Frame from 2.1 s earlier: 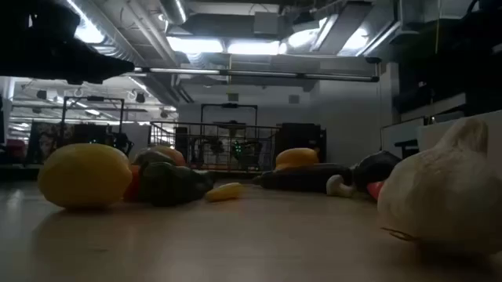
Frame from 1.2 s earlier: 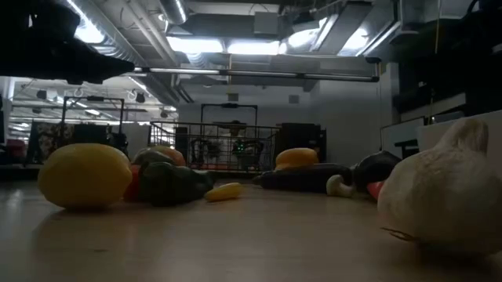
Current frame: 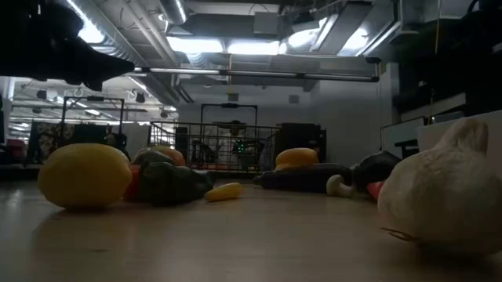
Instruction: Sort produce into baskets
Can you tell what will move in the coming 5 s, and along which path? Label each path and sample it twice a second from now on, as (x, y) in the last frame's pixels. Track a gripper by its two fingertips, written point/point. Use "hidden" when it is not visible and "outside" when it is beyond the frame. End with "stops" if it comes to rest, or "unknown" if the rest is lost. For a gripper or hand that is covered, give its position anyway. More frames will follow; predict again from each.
robot's left gripper: (134, 67)/(133, 67) (135, 70)/(134, 67) (138, 72)/(132, 47) (136, 37)/(126, 3) (161, 32)/outside (152, 95)/(169, 67) (160, 102)/(178, 73) (160, 125)/(180, 102) (153, 148)/(166, 139) (151, 166)/(161, 166) (153, 167)/(160, 169)

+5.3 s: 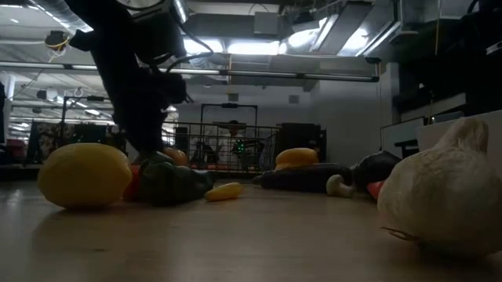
red-orange apple: (166, 167) (190, 141) (221, 95) (240, 83) (237, 136) (235, 159) (235, 164) stops
robot's left gripper: (157, 167)/(163, 169) (180, 146)/(189, 143) (230, 82)/(244, 68) (229, 87)/(245, 79) (227, 143)/(245, 140) (225, 161)/(243, 160) (224, 162)/(243, 161) (223, 161)/(244, 161) (224, 151)/(244, 150) (227, 111)/(247, 104) (221, 74)/(237, 57)

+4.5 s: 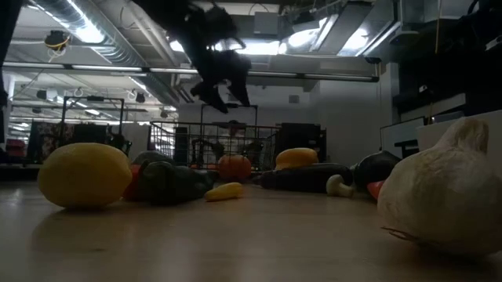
robot's left gripper: (227, 111)/(247, 104) (221, 74)/(237, 57) (231, 67)/(243, 39) (229, 67)/(240, 32) (223, 75)/(236, 42) (223, 75)/(236, 42) stops
robot's right gripper: (403, 64)/(403, 64) (402, 65)/(402, 65) (404, 51)/(402, 53) (407, 42)/(394, 63) (404, 24)/(392, 48) (379, 63)/(382, 77) (354, 63)/(360, 76) (351, 78)/(358, 89) (351, 84)/(361, 96) (363, 142)/(379, 150) (357, 166)/(374, 174)

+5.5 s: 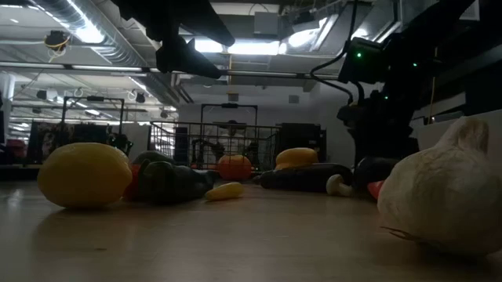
green cucumber: hidden hidden (371, 114) (417, 63) (471, 61) hidden hidden hidden hidden hidden hidden
robot's left gripper: (222, 77)/(234, 46) (222, 76)/(234, 45) (222, 76)/(234, 44) (222, 75)/(233, 45) (223, 75)/(233, 45) (223, 74)/(233, 44) (223, 74)/(234, 44) (223, 74)/(234, 44) (223, 74)/(233, 44) (224, 74)/(233, 45) (243, 49)/(253, 18)
robot's right gripper: (360, 176)/(374, 181) (352, 166)/(364, 171) (348, 122)/(357, 128) (364, 48)/(373, 66) (484, 27)/(495, 51) outside outside outside outside outside outside

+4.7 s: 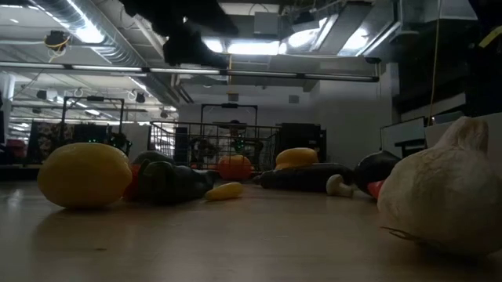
long dark eggplant: (304, 178) (304, 178) (304, 178) (304, 178) (302, 178) (300, 179) (311, 155) (330, 127) (386, 84) (445, 65) (483, 74)
robot's left gripper: (231, 64)/(240, 34) (243, 53)/(254, 23) stops
robot's right gripper: outside outside outside/(428, 28) (329, 55)/(337, 74) (319, 144)/(329, 144) (323, 178)/(332, 173) (325, 171)/(330, 171) (358, 118)/(363, 124) (429, 70)/(436, 85) outside outside

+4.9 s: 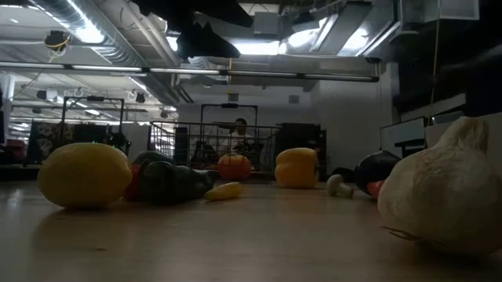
long dark eggplant: (483, 66) (480, 106) (482, 122) stops
robot's left gripper: (242, 55)/(253, 26) (242, 55)/(253, 26) (242, 55)/(253, 26) (242, 55)/(253, 26) (216, 69)/(233, 39) (140, 96)/(170, 79) (88, 122)/(133, 114) (80, 147)/(132, 136) (68, 174)/(124, 159) (63, 195)/(120, 181) (69, 194)/(111, 185)

